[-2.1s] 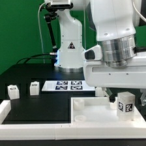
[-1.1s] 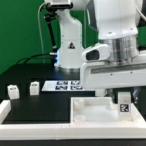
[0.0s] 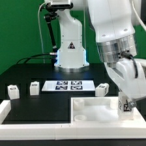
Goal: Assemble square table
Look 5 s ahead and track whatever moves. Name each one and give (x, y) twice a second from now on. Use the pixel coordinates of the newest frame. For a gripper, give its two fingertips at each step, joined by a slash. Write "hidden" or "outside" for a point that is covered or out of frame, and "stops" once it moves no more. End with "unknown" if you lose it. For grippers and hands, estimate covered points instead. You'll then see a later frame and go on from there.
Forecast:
gripper: (127, 101)/(132, 105) (128, 101)/(128, 106) (129, 99)/(129, 108) (131, 93)/(133, 103) (133, 85)/(136, 95) (133, 86)/(136, 95) (128, 81)/(135, 88) (120, 81)/(136, 85) (103, 85)/(122, 87) (96, 85)/(113, 87) (92, 85)/(110, 87)

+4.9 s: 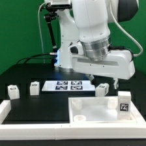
white table leg: (102, 90) (102, 90) (102, 90) (102, 90) (102, 90) (102, 90) (98, 82) (92, 72) (91, 67) (91, 64) (95, 68)
gripper: (95, 85)/(113, 87) (89, 86)/(106, 88) (87, 86)/(104, 88) (89, 87)/(105, 90) (94, 89)/(109, 91) (95, 89)/(107, 91) (98, 90)/(104, 91) (89, 78)/(96, 79) (86, 69)/(94, 69) (85, 58)/(95, 57) (94, 68)/(104, 67)

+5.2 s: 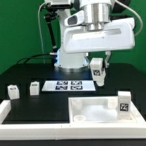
white table leg: (98, 71) (97, 70) (93, 69) (86, 71) (89, 82) (86, 93) (84, 98) (82, 100) (80, 103) (79, 104) (81, 104)
gripper: (93, 68)/(103, 67) (91, 67)/(101, 66) (91, 64)/(101, 64) (82, 66)/(94, 65) (85, 79)/(97, 78) (82, 87)/(93, 87) (79, 94)/(90, 94) (77, 94)/(89, 95) (75, 96)/(87, 97) (75, 99)/(86, 100) (68, 100)/(93, 101)

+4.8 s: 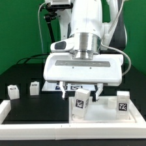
white table leg: (81, 104) (81, 104) (81, 104) (81, 104) (79, 104) (78, 104) (77, 104) (79, 105) stops
gripper: (71, 100)/(90, 101) (68, 100)/(93, 101) (67, 96)/(93, 98) (64, 96)/(90, 97) (69, 98)/(85, 100) (72, 98)/(82, 100) (72, 99)/(76, 102) (76, 98)/(76, 105) (75, 98)/(91, 104) (65, 102)/(92, 103) (73, 102)/(85, 103)

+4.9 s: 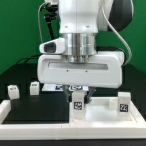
gripper: (71, 102)/(86, 103) (75, 102)/(84, 104) (77, 101)/(79, 104) (77, 101)/(79, 105) (75, 99)/(94, 104) (69, 102)/(96, 103) (75, 102)/(87, 103) (75, 101)/(82, 105) (77, 101)/(76, 105) (78, 101)/(85, 106) (74, 102)/(92, 105)

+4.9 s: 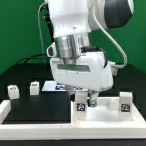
gripper: (75, 101)/(91, 106) (67, 102)/(92, 102) (73, 102)/(84, 103) (74, 101)/(79, 104) (80, 101)/(77, 105) (78, 97)/(88, 105) (70, 100)/(93, 103) (73, 103)/(90, 105) (77, 103)/(85, 105) (82, 102)/(82, 107) (85, 103)/(81, 108)

